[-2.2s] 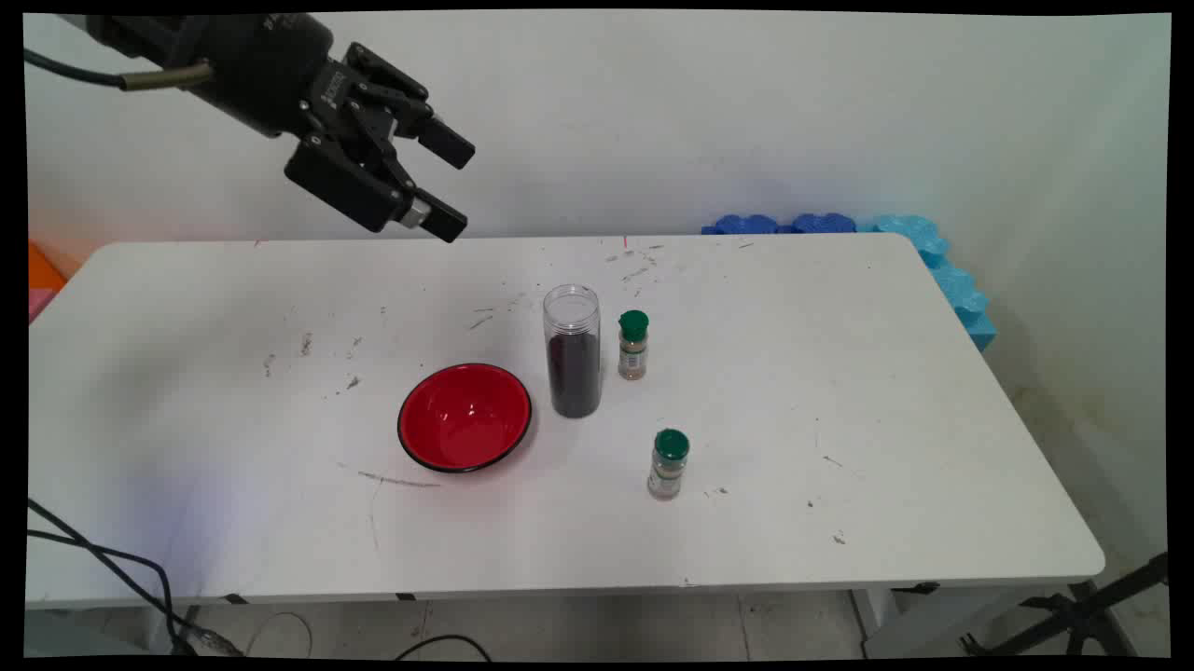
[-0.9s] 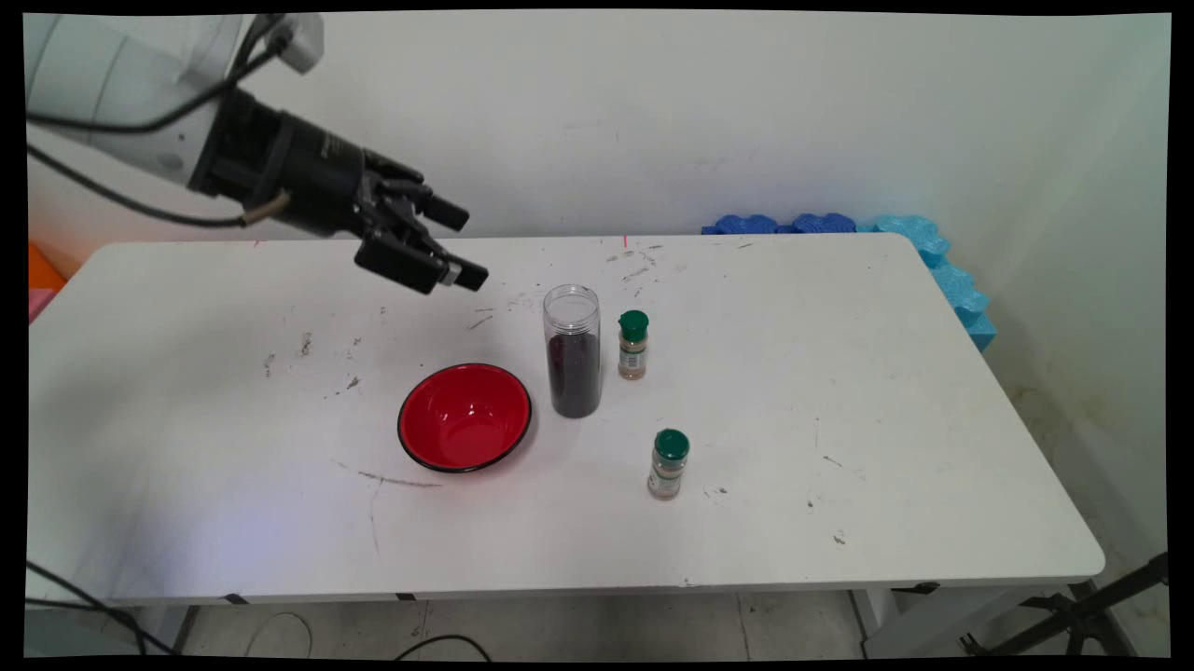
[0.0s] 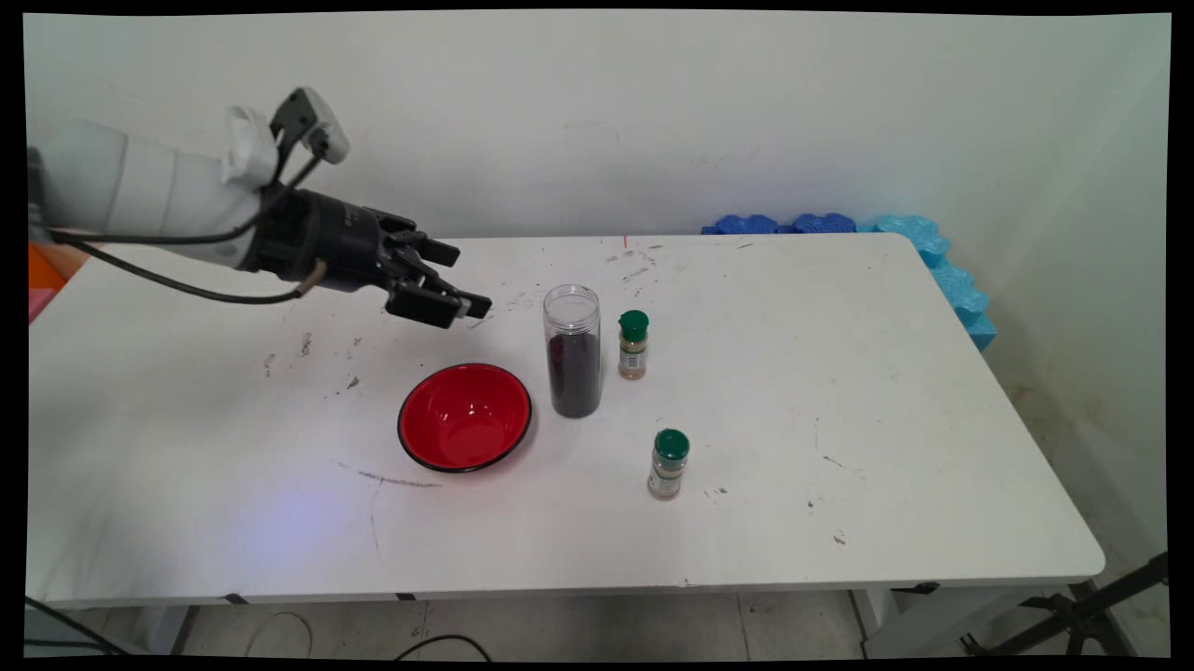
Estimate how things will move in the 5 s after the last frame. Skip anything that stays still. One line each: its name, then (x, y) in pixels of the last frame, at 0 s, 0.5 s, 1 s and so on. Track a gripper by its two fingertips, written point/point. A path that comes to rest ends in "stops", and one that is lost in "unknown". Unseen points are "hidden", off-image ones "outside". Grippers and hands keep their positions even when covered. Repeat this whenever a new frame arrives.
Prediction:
clear jar of black grains: (573, 350) (573, 350) (573, 350) (573, 350) (573, 350) (576, 348) (580, 333) (574, 312) (549, 302) (504, 312) (445, 347)
black two-finger gripper: (489, 308)/(457, 257) (513, 323)/(479, 274) (539, 339)/(505, 290) (560, 349)/(526, 299) (574, 353)/(542, 301) (585, 349)/(560, 304) (590, 330)/(570, 291) (583, 307)/(563, 266) (557, 293)/(538, 248) (509, 298)/(496, 253) (447, 328)/(441, 286)

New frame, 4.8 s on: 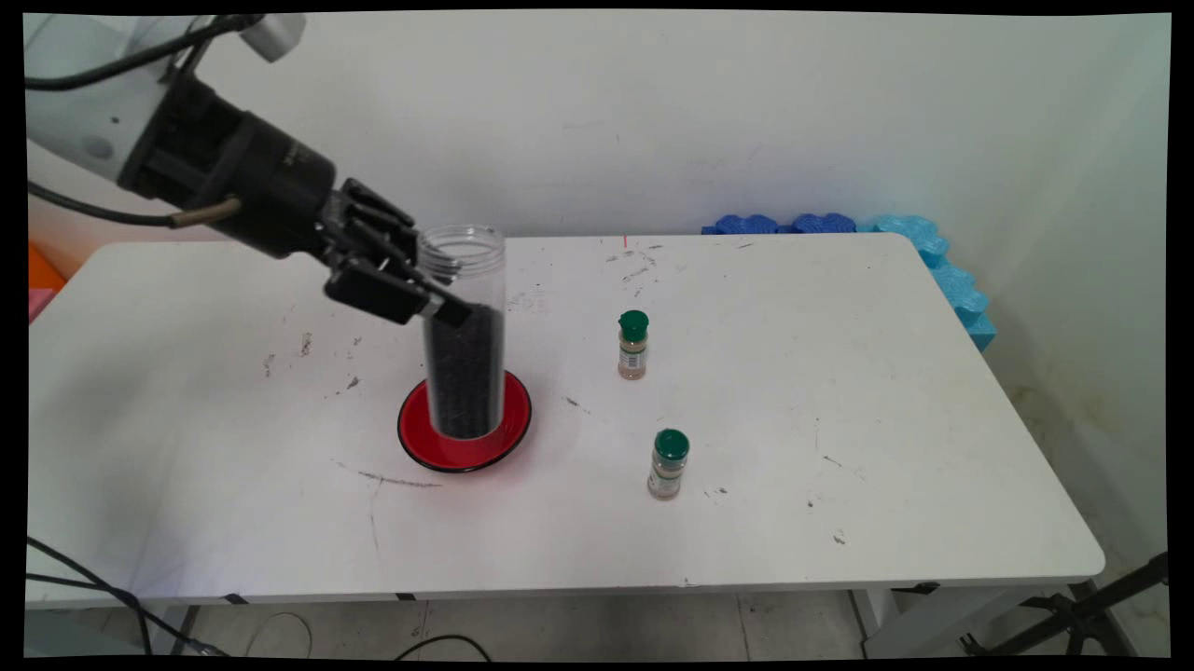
clear jar of black grains: (463, 332) (419, 370) (394, 414) (387, 451) (397, 468) (410, 480) (424, 492) (436, 484) (451, 473) (467, 463) (478, 452)
black two-finger gripper: (465, 315)/(459, 272) (421, 348)/(415, 307) (397, 386)/(392, 352) (396, 412)/(386, 388) (407, 422)/(388, 409) (422, 428)/(393, 426) (437, 434)/(397, 444) (445, 423)/(404, 445) (457, 410)/(412, 445) (469, 398)/(421, 440) (478, 388)/(430, 437)

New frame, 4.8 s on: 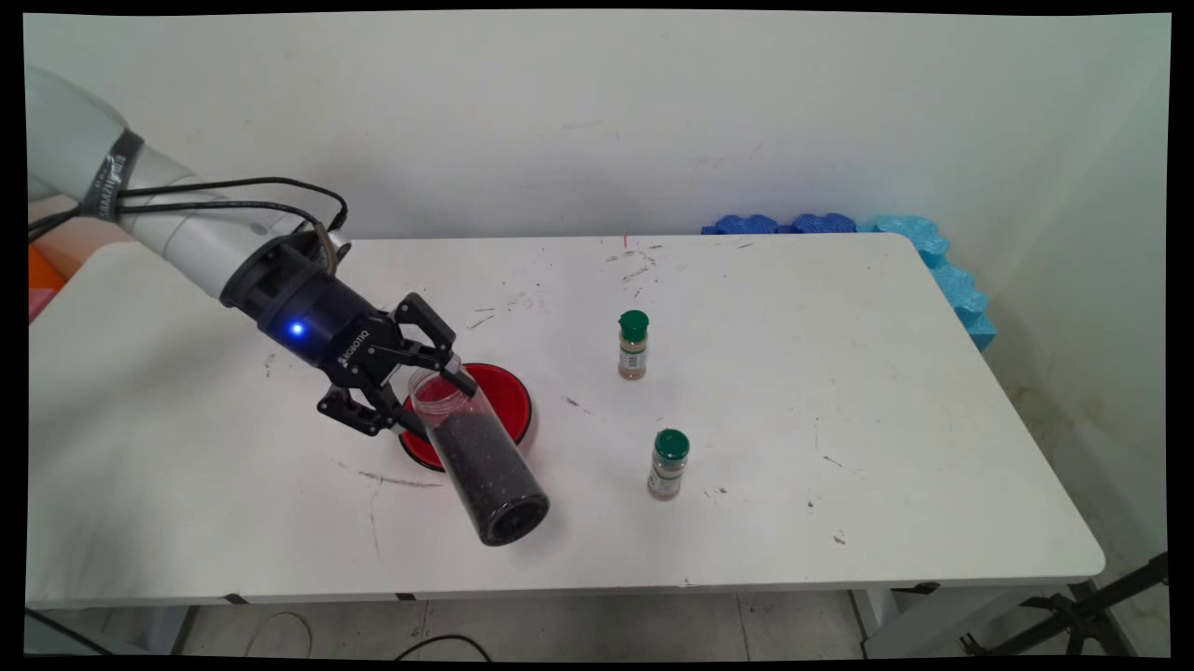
clear jar of black grains: (474, 457) (484, 444) (493, 430) (503, 415) (508, 405) (513, 396) (516, 389) (515, 388) (514, 389) (508, 392) (496, 398)
black two-finger gripper: (476, 391)/(427, 438) (481, 383)/(434, 435) (484, 372)/(442, 427) (488, 361)/(449, 418) (491, 353)/(453, 412) (495, 347)/(455, 405) (496, 342)/(457, 401) (496, 339)/(457, 399) (497, 337)/(459, 395) (495, 336)/(458, 390) (489, 338)/(450, 385)

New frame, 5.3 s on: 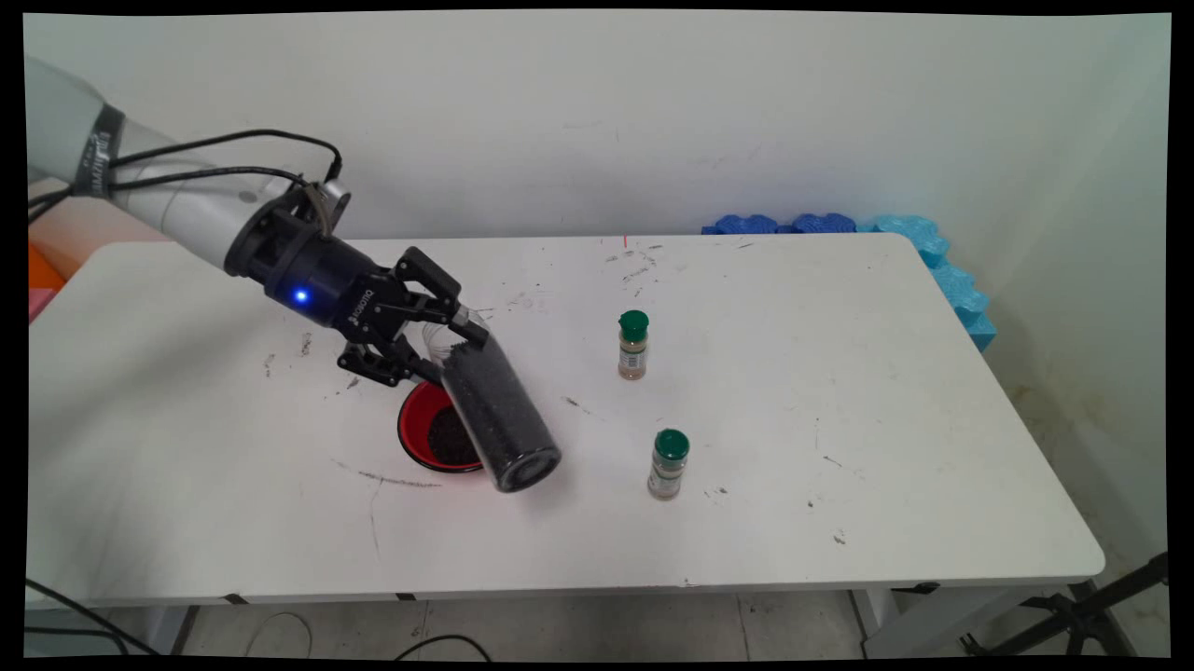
clear jar of black grains: (489, 401) (481, 382) (479, 360) (485, 339) (494, 320) (518, 278) (545, 240) (563, 223) (567, 225) (566, 267) (573, 322)
black two-finger gripper: (485, 339)/(444, 382) (478, 323)/(441, 355) (477, 304)/(442, 326) (484, 287)/(455, 292) (497, 280)/(479, 260) (522, 255)/(510, 215) (547, 229)/(541, 176) (563, 220)/(563, 157) (567, 225)/(566, 161) (568, 266)/(561, 209) (577, 324)/(567, 272)

